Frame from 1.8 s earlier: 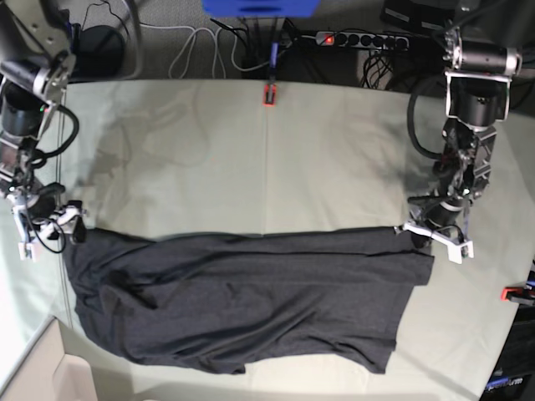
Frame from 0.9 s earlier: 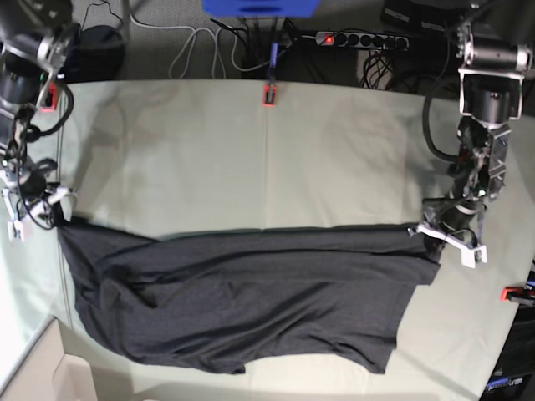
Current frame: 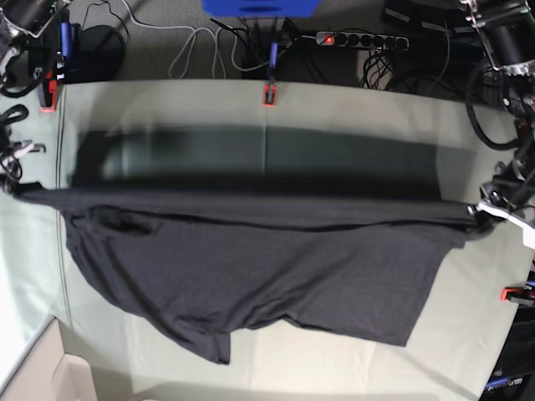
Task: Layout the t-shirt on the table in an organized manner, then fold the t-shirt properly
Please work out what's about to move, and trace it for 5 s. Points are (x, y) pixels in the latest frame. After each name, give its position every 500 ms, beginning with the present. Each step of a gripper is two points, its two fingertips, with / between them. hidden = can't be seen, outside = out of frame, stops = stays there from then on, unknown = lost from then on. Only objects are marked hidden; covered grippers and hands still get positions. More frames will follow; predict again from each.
black t-shirt: (249, 257) (247, 249) (244, 226) (244, 217) (247, 204) (251, 192) stops
robot's left gripper: (484, 222)/(483, 222) (481, 211)/(480, 212) (477, 191)/(475, 191) (492, 194)/(491, 195) (475, 134)/(474, 134) (466, 124)/(465, 125) (471, 119)/(461, 123) (497, 169)/(477, 176) (495, 258)/(478, 271) (477, 248)/(458, 259) (472, 262)/(452, 271)
robot's right gripper: (11, 190)/(10, 190) (0, 173)/outside (4, 148)/(3, 148) (4, 149)/(3, 148) (13, 128)/(12, 128) (25, 112)/(24, 112) (34, 107)/(17, 105) (24, 138)/(4, 135) (70, 245)/(50, 243) (111, 262)/(92, 260) (126, 256)/(108, 255)

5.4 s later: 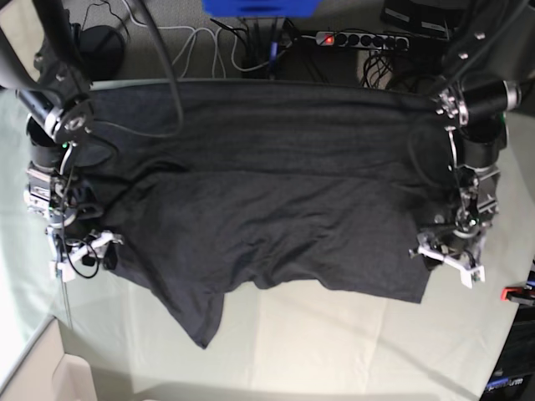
black t-shirt: (251, 190) (251, 190) (251, 190) (251, 190) (251, 190) (250, 189) (249, 189) (248, 178) (246, 165) (244, 154) (243, 141)
robot's left gripper: (449, 256)/(429, 264) (431, 257)/(409, 259) (419, 259)/(417, 259) (431, 277)/(429, 277) (431, 275)/(429, 275) (431, 274)/(429, 275) (433, 280)/(431, 280) (445, 265)/(443, 265) (446, 235)/(444, 235) (464, 206)/(462, 206) (472, 167)/(470, 167)
robot's right gripper: (113, 264)/(95, 261) (113, 263)/(95, 260) (113, 264)/(95, 260) (103, 278)/(79, 272) (119, 265)/(96, 260) (110, 259)/(108, 259) (79, 259)/(77, 259) (57, 238)/(55, 237) (66, 188)/(64, 188) (70, 161)/(69, 160) (75, 127)/(74, 127)

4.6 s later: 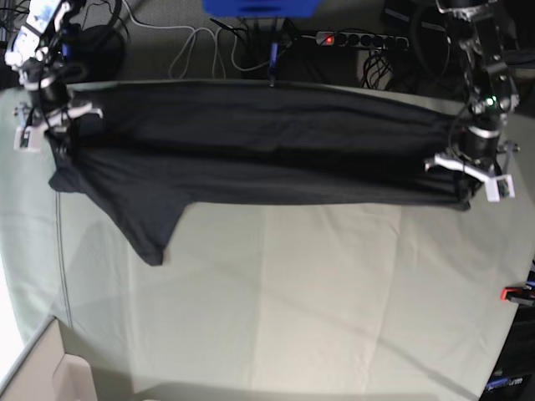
black t-shirt: (243, 151) (242, 139) (242, 137) (242, 137) (242, 137) (242, 137) (246, 136) (250, 135) stops
robot's left gripper: (463, 195)/(461, 195) (467, 160)/(466, 161) (463, 160)/(461, 160) (444, 159)/(441, 160) (450, 157)/(436, 160) (451, 151)/(436, 154) (457, 150)/(443, 153) (456, 150)/(441, 153) (482, 138)/(443, 150) (464, 154)/(423, 164) (452, 154)/(430, 160)
robot's right gripper: (72, 152)/(71, 152) (77, 125)/(75, 125) (84, 110)/(82, 109) (70, 118)/(52, 115) (96, 189)/(75, 189) (152, 215)/(131, 217) (93, 196)/(90, 197) (91, 146)/(89, 146) (103, 137)/(91, 137) (91, 134)/(69, 131) (82, 131)/(60, 128)

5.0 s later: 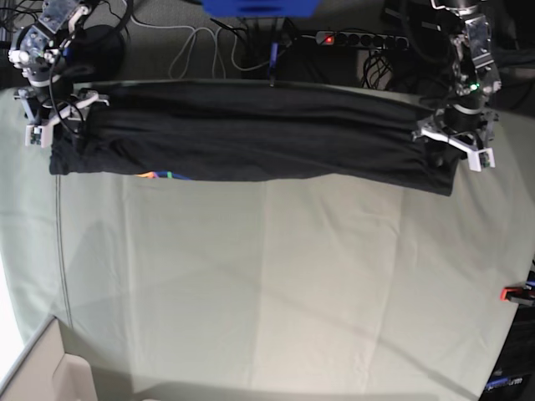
black t-shirt: (252, 134) (257, 135) (227, 137) (217, 136) (207, 136) (201, 135) (201, 135) (201, 135) (201, 135) (199, 135) (206, 137)
robot's left gripper: (452, 154)/(430, 160) (461, 174)/(458, 175) (378, 182)/(373, 181) (243, 159)/(239, 156) (222, 158)/(218, 154) (228, 157)/(207, 139) (217, 173)/(189, 149) (343, 193)/(310, 179) (362, 181)/(330, 170) (378, 185)/(346, 175) (383, 186)/(352, 176)
robot's right gripper: (82, 131)/(60, 128) (55, 140)/(34, 134) (54, 141)/(33, 135) (42, 147)/(21, 140) (41, 145)/(21, 138) (36, 142)/(12, 133) (65, 141)/(37, 135) (71, 140)/(46, 133) (70, 141)/(53, 135) (63, 146)/(60, 145) (78, 166)/(75, 166)

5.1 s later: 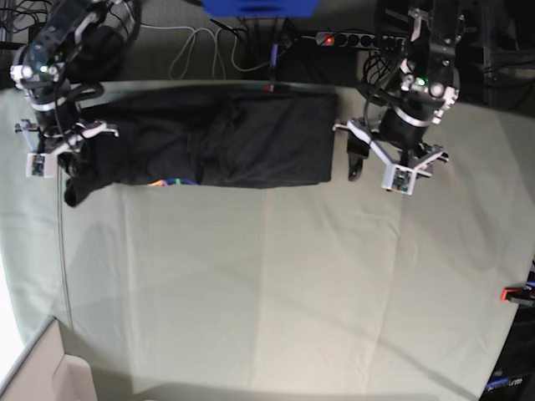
black t-shirt: (207, 138) (238, 139) (254, 140) (259, 139) (260, 138) (260, 138) (260, 138) (260, 138) (256, 139) (269, 161) (249, 185)
robot's left gripper: (384, 186)/(352, 176) (432, 190)/(401, 185) (490, 170)/(461, 171) (494, 164)/(465, 166) (495, 159)/(465, 161) (463, 174)/(433, 177) (344, 148)/(304, 150) (337, 138)/(300, 143) (291, 147)/(279, 147) (308, 184)/(301, 182) (253, 234)/(248, 228)
robot's right gripper: (81, 171)/(78, 170) (173, 175)/(169, 176) (263, 171)/(260, 173) (302, 162)/(299, 164) (336, 145)/(320, 161) (231, 207)/(205, 220) (160, 197)/(133, 205) (155, 192)/(128, 200) (132, 191)/(106, 196) (47, 199)/(23, 196) (12, 178)/outside

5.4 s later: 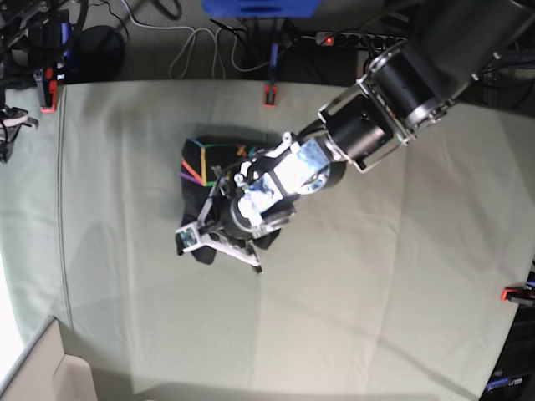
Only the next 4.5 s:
robot's left gripper: (223, 234)/(220, 226) (210, 271)/(201, 237) (317, 336)/(288, 309) (497, 207)/(463, 205) (494, 163)/(461, 160) (492, 158)/(459, 156) (491, 146)/(458, 143) (475, 125)/(457, 123) (425, 75)/(425, 75) (377, 23)/(377, 23)
robot's right gripper: (6, 155)/outside (8, 150)/outside (36, 162)/(21, 159) (183, 189)/(181, 190) (218, 183)/(217, 184) (214, 203)/(212, 203) (263, 172)/(262, 173) (218, 158)/(217, 159) (149, 47)/(148, 48) (153, 15)/(152, 15)

